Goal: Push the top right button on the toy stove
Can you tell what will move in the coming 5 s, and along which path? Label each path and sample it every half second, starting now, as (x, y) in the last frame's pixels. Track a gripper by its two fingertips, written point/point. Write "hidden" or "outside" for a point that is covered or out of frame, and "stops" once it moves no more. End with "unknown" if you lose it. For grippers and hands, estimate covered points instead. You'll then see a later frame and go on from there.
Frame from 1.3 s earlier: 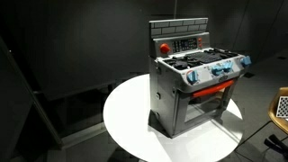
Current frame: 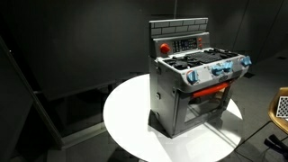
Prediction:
black robot gripper: outside (273, 25)/(283, 20) (245, 29)/(256, 25) (241, 31)/(251, 26) (232, 33)/(243, 28) (218, 37)/(230, 32) (210, 39)/(224, 35) (205, 39)/(219, 35) stops

